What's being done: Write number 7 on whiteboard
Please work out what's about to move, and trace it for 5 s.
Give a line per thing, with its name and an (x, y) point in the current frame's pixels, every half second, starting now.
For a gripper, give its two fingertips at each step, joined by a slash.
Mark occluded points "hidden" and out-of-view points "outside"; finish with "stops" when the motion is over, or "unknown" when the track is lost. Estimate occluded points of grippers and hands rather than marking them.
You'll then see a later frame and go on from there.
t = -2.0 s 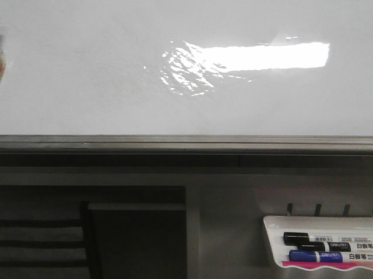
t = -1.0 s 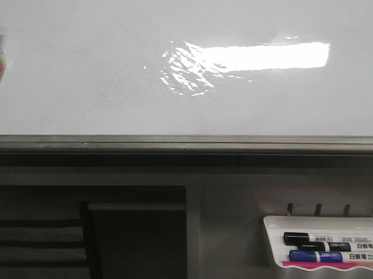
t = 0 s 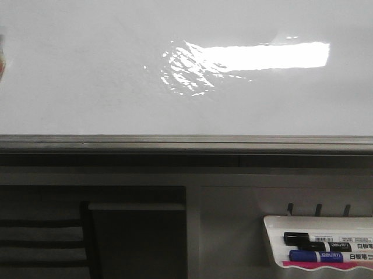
left gripper: outside outside outside outside outside outside (1, 76)/(0, 76) (4, 88)/(0, 85) outside outside outside

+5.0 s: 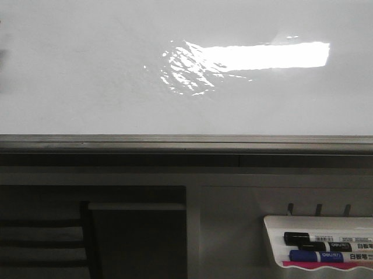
whiteboard marker with taped red magnet: hidden (59, 56) (132, 61) (135, 60) (138, 58) (156, 59) (175, 61) (239, 41) (275, 17) (234, 31) (256, 36)
left gripper: outside (37, 91)/(32, 71) (106, 107)/(100, 78) (109, 105)/(103, 77) (112, 103)/(106, 76) (113, 112)/(111, 70) (114, 121)/(115, 65) (115, 124)/(119, 60) (54, 17)/(50, 0) (26, 15)/(15, 0) (26, 16)/(15, 0)
right gripper: outside (346, 9)/(369, 14) (203, 28)/(214, 15) (181, 44)/(192, 29) (159, 59)/(170, 44) (176, 60)/(186, 45) (192, 61)/(202, 47) (259, 35)/(270, 23) (289, 13)/(311, 15) (241, 25)/(259, 30) (262, 30)/(280, 35)

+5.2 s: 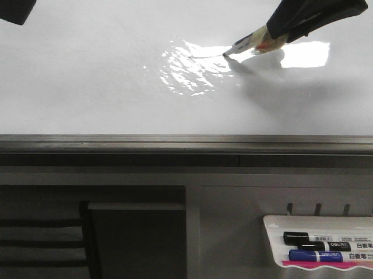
whiteboard marker with taped red magnet: (265, 38) (249, 79) (235, 20) (231, 39) (235, 47) (236, 47) (230, 44) (130, 32) (0, 22) hidden (0, 53)
left gripper: (27, 17)/(16, 0) (32, 17)/(21, 1) (71, 48)/(58, 8) (174, 91)/(151, 26) (224, 106)/(188, 37) (214, 95)/(158, 96) (207, 92)/(148, 94) (195, 85)/(140, 80) outside outside outside
right gripper: (271, 32)/(288, 37) (254, 75)/(274, 78) (247, 19)/(265, 15) (254, 40)/(256, 15) (259, 49)/(256, 17) (260, 50)/(257, 18) (267, 45)/(267, 14) (273, 34)/(280, 6) outside outside outside

